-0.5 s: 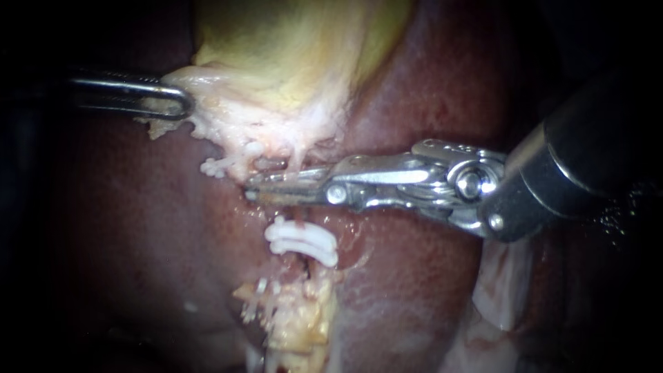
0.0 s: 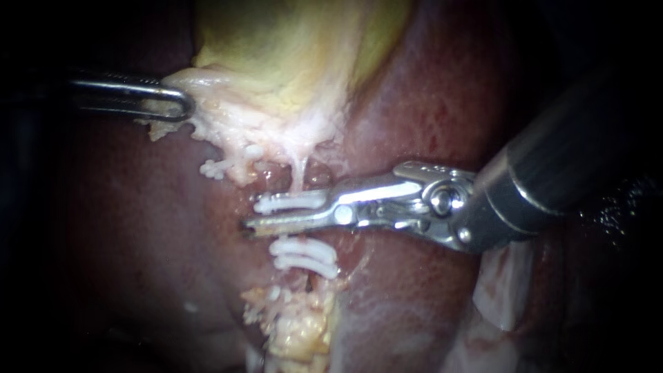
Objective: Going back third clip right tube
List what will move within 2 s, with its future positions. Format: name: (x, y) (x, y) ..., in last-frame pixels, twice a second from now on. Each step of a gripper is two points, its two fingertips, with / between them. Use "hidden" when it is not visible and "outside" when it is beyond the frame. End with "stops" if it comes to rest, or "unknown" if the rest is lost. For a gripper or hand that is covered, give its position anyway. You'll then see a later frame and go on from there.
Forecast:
white surgical clip: (290, 202) (302, 180) (305, 182) (306, 183) (313, 184)
left gripper: (191, 100)/(191, 110) (193, 102)/(193, 111) (192, 103)/(192, 112) (194, 104)/(193, 114) (201, 112)/(200, 121)
right gripper: (247, 219)/(242, 227) (270, 192)/(263, 216) (322, 185)/(316, 232) (377, 187)/(373, 250) (393, 176)/(393, 245)

